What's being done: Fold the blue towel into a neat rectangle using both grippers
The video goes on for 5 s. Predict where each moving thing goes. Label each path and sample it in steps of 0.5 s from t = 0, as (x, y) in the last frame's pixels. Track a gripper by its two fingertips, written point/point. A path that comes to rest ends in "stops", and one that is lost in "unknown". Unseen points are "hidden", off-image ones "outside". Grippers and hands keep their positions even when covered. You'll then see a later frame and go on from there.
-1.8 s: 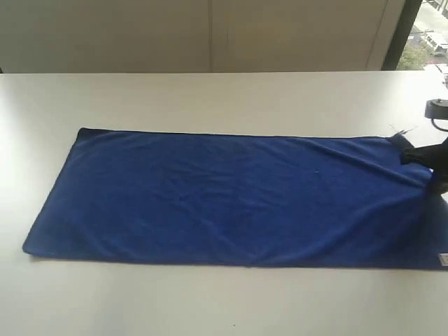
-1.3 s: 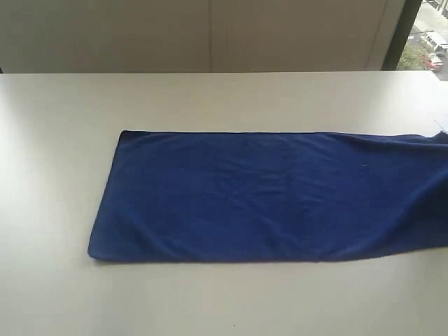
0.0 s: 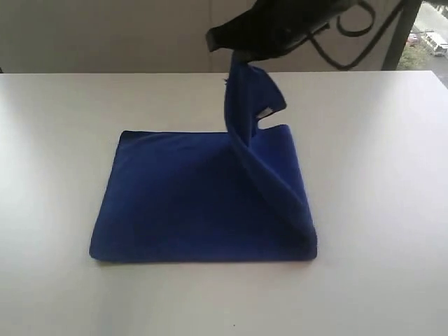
blue towel: (211, 190) (202, 198) (188, 207) (183, 202) (177, 202) (171, 203) (170, 202) (169, 202) (184, 194) (202, 183) (227, 191)
robot's right gripper: (234, 59)/(235, 59) (143, 135)/(144, 135) (106, 172)/(107, 171) (115, 132)/(116, 131) (151, 49)/(152, 49) (96, 124)/(97, 124) (67, 165)/(99, 148) (235, 131)/(235, 131) (226, 145)/(226, 145) (267, 146)/(267, 146) (307, 174)/(307, 174)

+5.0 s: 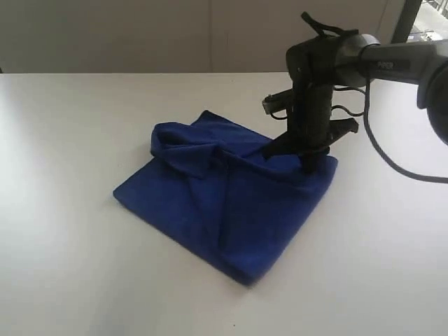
blue towel: (227, 191) (232, 196) (232, 197) (244, 200) (242, 204) stops
robot's left gripper: outside outside outside outside outside outside outside (62, 163)/(65, 162) (152, 198)/(154, 197) (207, 214)/(209, 214) (201, 238)/(203, 238)
robot's right gripper: (307, 174)/(307, 174) (292, 166)/(292, 166) (278, 167)/(278, 167) (297, 174)/(297, 174) (282, 193)/(283, 193) (300, 153)/(300, 153) (308, 165)/(308, 165) (295, 177)/(295, 177) (294, 174)/(294, 174) (296, 180)/(296, 180) (300, 193)/(300, 193)

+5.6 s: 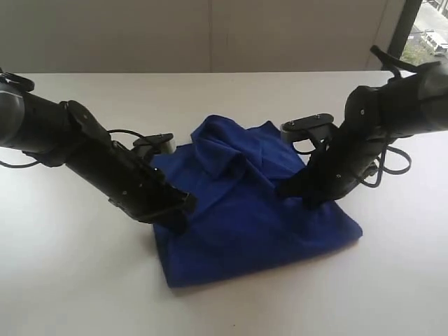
robot's left gripper: (181, 231)/(183, 231) (181, 220)/(183, 220) (193, 213)/(195, 213) (195, 219)/(197, 219) (190, 218)/(192, 218) (183, 207)/(185, 207) (189, 152)/(206, 148) (215, 162)/(237, 154) (214, 175)/(236, 167) (221, 171)/(224, 170) (220, 151)/(222, 150)
robot's right gripper: (310, 210)/(310, 210) (312, 203)/(312, 203) (303, 183)/(303, 183) (303, 197)/(303, 197) (303, 200)/(303, 200) (306, 200)/(306, 200) (291, 134)/(309, 136) (281, 142)/(298, 144) stops

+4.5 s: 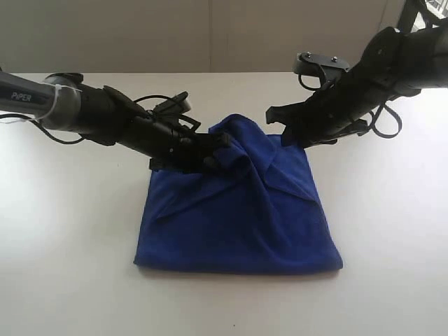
blue towel: (235, 203) (235, 203) (235, 203) (235, 203) (235, 203) (236, 201) (236, 198) (240, 188) (243, 195) (256, 203) (248, 217)
robot's left gripper: (221, 171)/(224, 170) (220, 151)/(222, 150) (214, 146)/(216, 146) (178, 150)/(180, 151) (178, 166)/(180, 166) (178, 166)/(180, 166) (175, 146)/(177, 146) (148, 123)/(150, 124) (151, 135)/(153, 137) (116, 148)/(118, 151) (51, 183)/(53, 186)
robot's right gripper: (281, 142)/(298, 144) (281, 142)/(298, 145) (281, 145)/(298, 146) (276, 146)/(293, 147) (270, 147)/(286, 148) (263, 148)/(275, 149) (283, 120)/(283, 120) (315, 88)/(316, 88) (352, 105)/(353, 105) (392, 118)/(393, 117) (398, 150)/(399, 148)

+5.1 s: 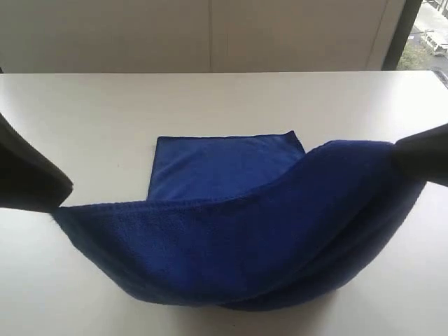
blue towel: (245, 220) (228, 238) (223, 245) (220, 246) (224, 252) (230, 249) (231, 238) (235, 220) (238, 211) stops
robot's left gripper: (53, 189)/(55, 192) (16, 210)/(17, 214) (30, 223)/(32, 226) (41, 159)/(44, 161) (47, 197)/(49, 200) (99, 176)/(102, 178) (116, 122)/(119, 124) (143, 110)/(146, 111) (157, 116)/(159, 117) (156, 134)/(171, 142) (136, 107)/(166, 123)
robot's right gripper: (397, 157)/(398, 155) (395, 173)/(396, 171) (367, 172)/(368, 171) (349, 179)/(350, 178) (372, 226)/(372, 224) (334, 208)/(335, 207) (318, 155)/(319, 154) (303, 133)/(303, 132) (306, 129)/(306, 129) (300, 147)/(313, 140) (300, 125)/(329, 116)

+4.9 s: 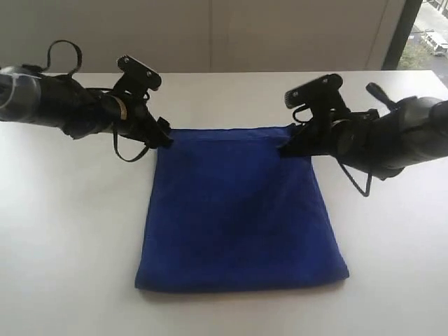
robot's left gripper: (143, 115)/(176, 132) (124, 121)/(126, 122) (148, 159)/(150, 160) (156, 184)/(158, 185) (156, 184)/(159, 184) (156, 154)/(158, 155) (120, 175)/(123, 176) (126, 153)/(129, 154) (132, 146)/(134, 146) (135, 137)/(137, 137) (116, 141)/(118, 141)
robot's right gripper: (295, 136)/(325, 124) (304, 121)/(304, 121) (306, 170)/(307, 170) (297, 202)/(297, 202) (304, 206)/(304, 206) (306, 164)/(306, 164) (304, 166)/(304, 166) (304, 164)/(305, 164) (309, 174)/(309, 174) (308, 178)/(308, 178) (309, 172)/(309, 172)

